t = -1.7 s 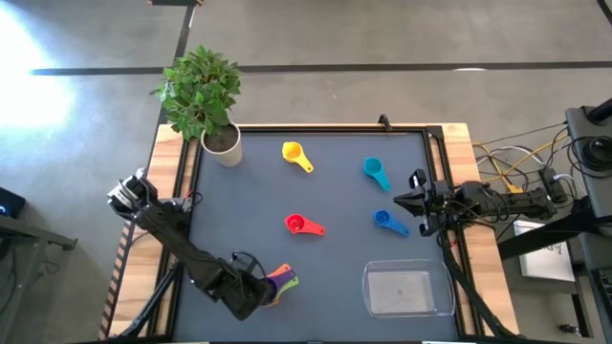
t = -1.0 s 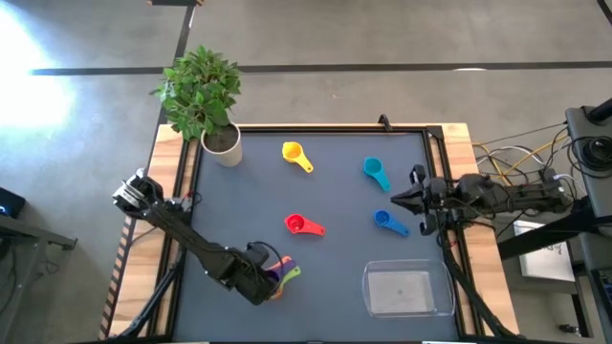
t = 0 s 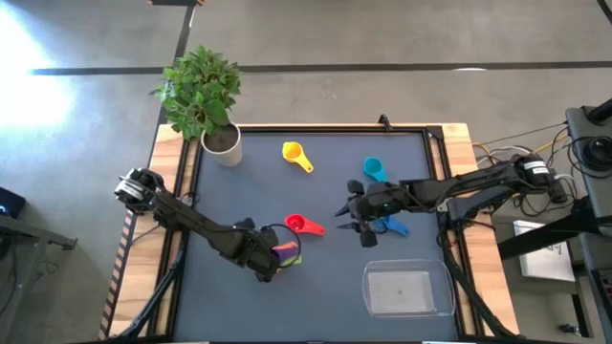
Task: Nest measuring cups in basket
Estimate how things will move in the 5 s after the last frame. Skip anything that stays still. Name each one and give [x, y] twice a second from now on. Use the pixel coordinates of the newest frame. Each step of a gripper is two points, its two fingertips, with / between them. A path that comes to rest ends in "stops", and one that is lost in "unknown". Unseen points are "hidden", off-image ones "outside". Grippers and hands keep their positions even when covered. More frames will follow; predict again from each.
purple measuring cup: [278, 255] [279, 255] [279, 256] [279, 256] [279, 257] [278, 253] [284, 255] [291, 257] [290, 260] stops
green measuring cup: [281, 260] [281, 260] [281, 261] [281, 261] [280, 262] [280, 258] [287, 259] [294, 261] [294, 265] [294, 270] [294, 270]
orange measuring cup: [277, 255] [278, 255] [278, 255] [278, 255] [278, 257] [275, 252] [281, 254] [288, 256] [287, 259] [287, 264] [287, 265]
robot's left gripper: [264, 246]/[266, 251] [259, 241]/[265, 252] [266, 262]/[269, 274] [266, 266]/[265, 280] [263, 264]/[262, 276] [266, 269]/[266, 270] [274, 274]/[274, 275] [284, 276]/[284, 277] [284, 278]/[283, 282] [284, 276]/[283, 284] [284, 274]/[282, 287]
robot's right gripper: [338, 225]/[335, 215] [337, 228]/[334, 217] [336, 228]/[333, 217] [336, 228]/[333, 217] [335, 227]/[332, 216] [334, 227]/[332, 216] [330, 240]/[326, 229] [319, 259]/[314, 249] [313, 257]/[308, 247] [320, 254]/[316, 246] [321, 255]/[317, 247]

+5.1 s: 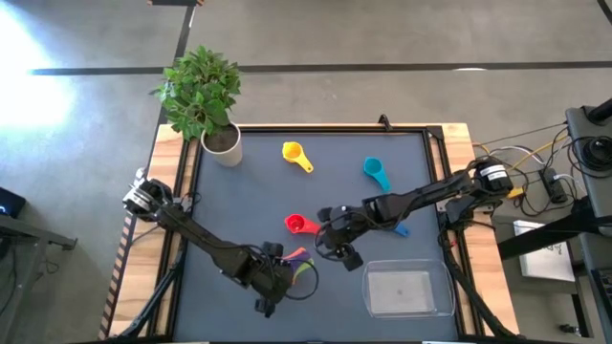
purple measuring cup: [291, 265] [289, 267] [286, 269] [286, 271] [285, 274] [283, 277] stops
green measuring cup: [294, 270] [292, 271] [289, 272] [288, 275] [287, 277] [286, 280] stops
orange measuring cup: [287, 266] [286, 268] [284, 271] [284, 275] [283, 278] [282, 281] [281, 283] [282, 283] [281, 283] stops
robot's left gripper: [284, 275]/[282, 288] [276, 268]/[276, 279] [277, 261]/[277, 271] [279, 257]/[279, 266] [283, 266]/[283, 275] [283, 272]/[283, 281] stops
robot's right gripper: [322, 256]/[317, 247] [314, 267]/[303, 244] [303, 277]/[291, 254] [298, 279]/[286, 257] [298, 278]/[286, 256] [296, 279]/[283, 257] [293, 277]/[279, 256] [296, 279]/[281, 259] [293, 280]/[279, 262] [290, 276]/[280, 264] [288, 272]/[283, 266]

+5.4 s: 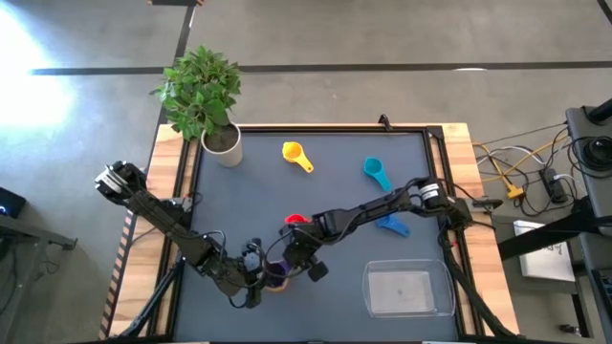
purple measuring cup: [280, 271] [282, 258] [297, 223] [324, 170] [330, 171] [332, 177] stops
green measuring cup: [282, 274] [283, 261] [298, 225] [324, 172] [330, 174] [331, 179] stops
orange measuring cup: [279, 275] [281, 263] [296, 226] [321, 173] [328, 175] [329, 180] stops
robot's left gripper: [280, 272]/[280, 280] [279, 267]/[280, 276] [275, 258]/[275, 267] [274, 238]/[274, 247] [266, 221]/[267, 227] [278, 216]/[279, 223] [280, 215]/[281, 222] [278, 203]/[280, 209] [278, 192]/[280, 196] [274, 184]/[275, 187] [274, 185]/[275, 187]
robot's right gripper: [291, 268]/[286, 262] [292, 260]/[288, 253] [307, 222]/[305, 214] [335, 172]/[337, 165] [337, 179]/[338, 173] [337, 185]/[338, 178] [338, 186]/[340, 175] [320, 171]/[325, 156] [300, 173]/[305, 156] [298, 165]/[307, 150] [300, 164]/[304, 155]

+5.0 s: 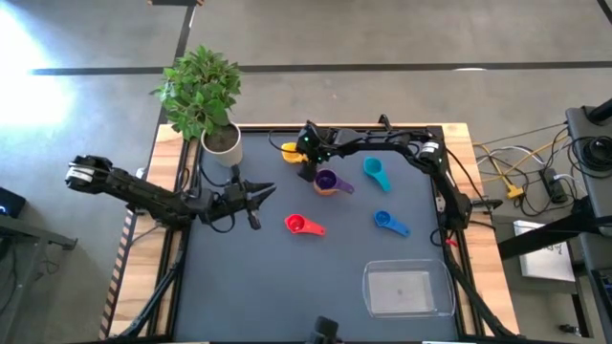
yellow measuring cup: [297, 155] [301, 150] [313, 155] [330, 167] [334, 176] [331, 181] stops
teal measuring cup: [376, 172] [376, 172] [376, 172] [376, 172] [376, 172] [376, 172] [376, 172] [376, 172] [376, 171] [376, 169] [366, 164]
robot's right gripper: [300, 164]/[304, 155] [303, 159]/[305, 153] [331, 164]/[333, 157] [345, 177]/[346, 171] [341, 182]/[342, 176] [339, 187]/[340, 180] [347, 176]/[352, 163] [371, 178]/[381, 165] [373, 181]/[386, 168] [373, 181]/[380, 173] [368, 173]/[373, 167]

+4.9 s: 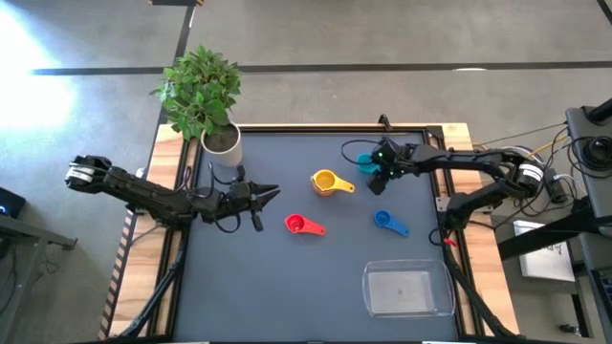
teal measuring cup: [371, 165] [346, 160] [332, 171] [328, 177] stops
robot's right gripper: [371, 175]/[376, 170] [348, 169]/[351, 162] [334, 180]/[336, 173] [336, 185]/[337, 178] [336, 187]/[338, 174] [322, 213]/[322, 198] [313, 225]/[314, 210] [307, 230]/[309, 214] [306, 232]/[308, 217] stops

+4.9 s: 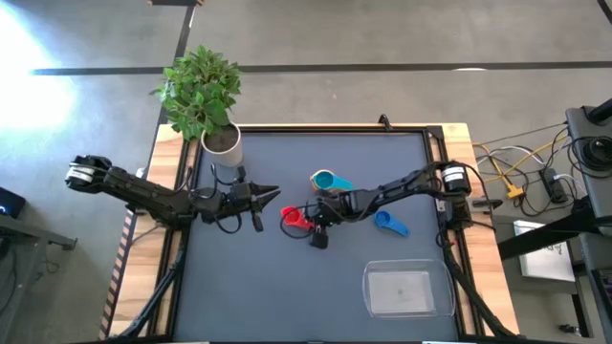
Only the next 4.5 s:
red measuring cup: [297, 219] [295, 218] [307, 199] [320, 182] [333, 179] stops
robot's right gripper: [302, 230]/[304, 217] [302, 224]/[303, 217] [307, 217]/[307, 209] [327, 185]/[329, 177] [340, 184]/[340, 177] [339, 186]/[340, 176] [341, 187]/[342, 176] [360, 193]/[363, 182] [376, 213]/[379, 202] [388, 221]/[393, 210]

